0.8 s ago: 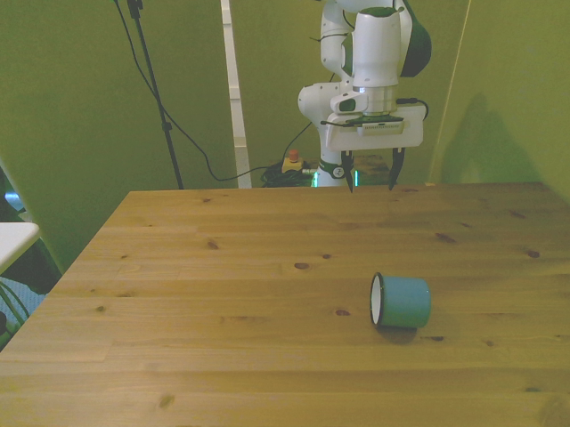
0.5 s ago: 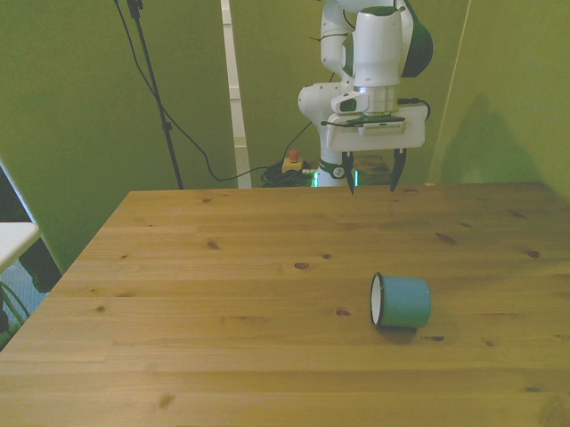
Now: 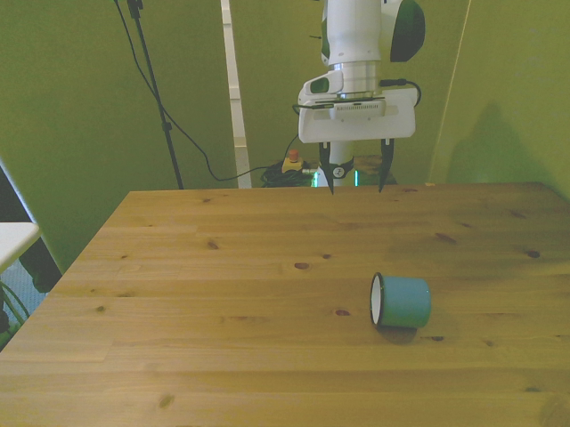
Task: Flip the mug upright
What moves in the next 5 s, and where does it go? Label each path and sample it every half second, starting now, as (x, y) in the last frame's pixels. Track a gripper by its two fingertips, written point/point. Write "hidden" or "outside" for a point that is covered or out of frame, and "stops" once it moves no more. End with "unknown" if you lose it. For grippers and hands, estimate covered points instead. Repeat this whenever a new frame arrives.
teal enamel mug: (400, 301) (400, 301) (400, 301) (400, 301) (400, 301) (400, 301) (400, 301) (400, 301) (402, 301) (410, 300) (418, 299)
gripper: (336, 188)/(378, 186) (320, 209)/(366, 208) (305, 251)/(356, 249) (344, 272)/(394, 260) (354, 282)/(402, 267) (362, 283)/(407, 261) (375, 298)/(413, 268) (395, 297)/(430, 262) (397, 293)/(429, 257) (402, 287)/(433, 249) (403, 287)/(434, 250)

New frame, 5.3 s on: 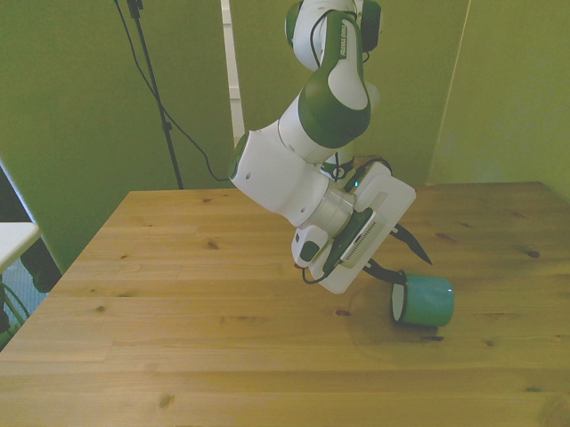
teal enamel mug: (423, 299) (428, 295) (433, 292) (440, 280) (448, 252) (438, 252) (417, 273) (403, 286) (394, 295) stops
gripper: (408, 281)/(428, 257) (417, 272)/(422, 266) (425, 268)/(426, 267) (441, 250)/(441, 250) (457, 215)/(457, 215) (454, 224)/(454, 224) (439, 251)/(439, 251) (423, 265)/(423, 265) (419, 275)/(419, 275) (418, 276)/(418, 276) (403, 265)/(426, 268)

